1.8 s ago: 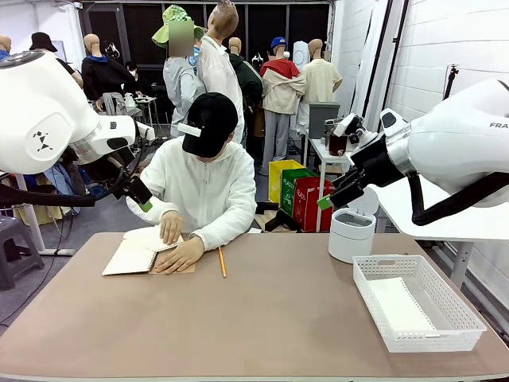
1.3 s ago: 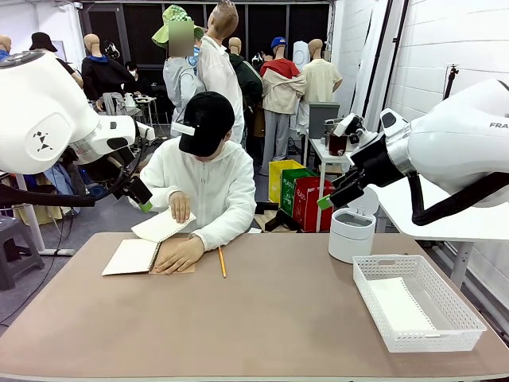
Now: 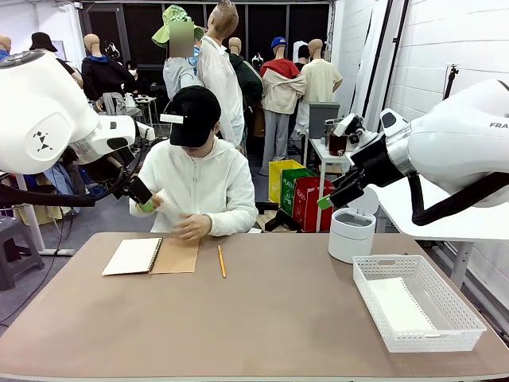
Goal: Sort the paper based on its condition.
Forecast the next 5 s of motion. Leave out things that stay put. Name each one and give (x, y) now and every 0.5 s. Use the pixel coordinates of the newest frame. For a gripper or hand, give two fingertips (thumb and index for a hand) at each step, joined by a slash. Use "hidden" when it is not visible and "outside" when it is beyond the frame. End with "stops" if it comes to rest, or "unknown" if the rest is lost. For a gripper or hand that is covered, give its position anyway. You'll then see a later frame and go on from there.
white sheet of notebook paper: (169, 211) (170, 216) (168, 215) (171, 220) (169, 217) (170, 213) (173, 210) (173, 205) (175, 211) (182, 219) (200, 235)
hand on the left: (162, 200)/(161, 205) (161, 210)/(165, 215) (162, 202)/(168, 207) (171, 210)/(175, 219) (168, 210)/(167, 220) (166, 198)/(179, 216) (168, 206)/(183, 210) (165, 201)/(173, 202) (167, 207)/(173, 211) (169, 214)/(166, 220) (159, 223)/(147, 230)
hand on the right: (179, 215)/(173, 226) (192, 211)/(184, 227) (185, 222)/(179, 227) (183, 217)/(173, 225) (172, 213)/(163, 219) (171, 204)/(163, 206) (171, 201)/(161, 206) (165, 204)/(154, 206) (172, 211)/(158, 215) (180, 216)/(173, 219) (195, 228)/(191, 236)

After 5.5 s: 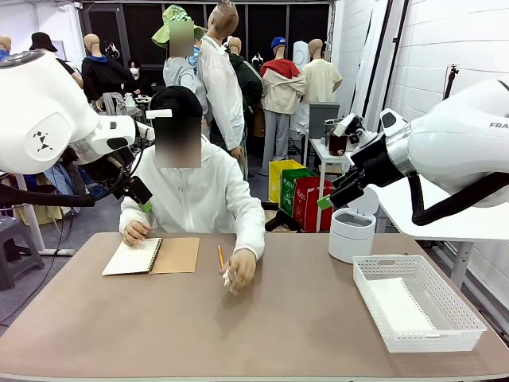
white sheet of notebook paper: (231, 277) (228, 314) stops
hand on the right: (221, 272)/(229, 280) (227, 273)/(247, 277) (230, 237)/(242, 247) (210, 202)/(212, 212) outside outside outside outside outside outside outside
robot's right gripper: (334, 188)/(320, 205) (334, 188)/(320, 205) (334, 188)/(320, 205) (334, 188)/(320, 205) (307, 197)/(298, 217) (273, 219)/(269, 242) (269, 232)/(267, 256) (270, 232)/(268, 256) (255, 250)/(254, 274) (239, 272)/(241, 295) (236, 276)/(237, 299)

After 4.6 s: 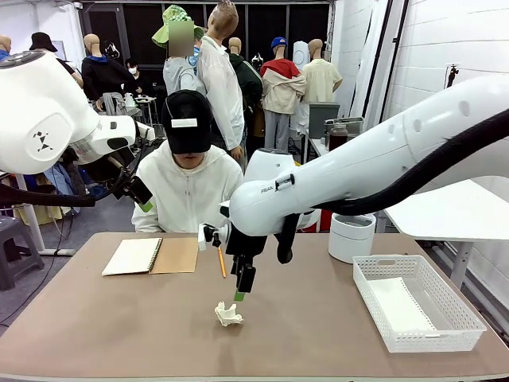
white sheet of notebook paper: (228, 314) (228, 314) (228, 314) (228, 314) (228, 314) (228, 314) (228, 314) (227, 311) (231, 302) (266, 270) (318, 256)
robot's right gripper: (237, 274)/(239, 298) (236, 276)/(237, 299) (236, 279)/(237, 302) (232, 293)/(233, 315) (231, 298)/(232, 321) (232, 301)/(233, 324) (232, 304)/(232, 324) (231, 309)/(230, 320) (231, 308)/(230, 314) (275, 270)/(273, 275) (325, 261)/(322, 266)

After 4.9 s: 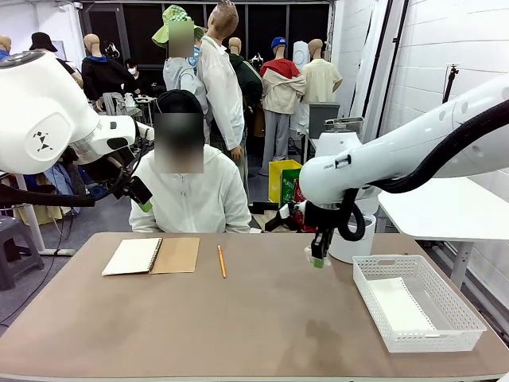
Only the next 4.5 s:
white sheet of notebook paper: (317, 256) (318, 256) (327, 245) (343, 223) (350, 214) (353, 212) (355, 214) (355, 219) hidden hidden
robot's right gripper: (321, 262)/(318, 266) (324, 261)/(321, 266) (329, 253)/(326, 258) (351, 226)/(347, 231) (354, 210)/(351, 216) (356, 209)/(353, 215) (356, 209)/(353, 216) (356, 206)/(351, 216) (358, 198)/(348, 219) (357, 196)/(346, 217)

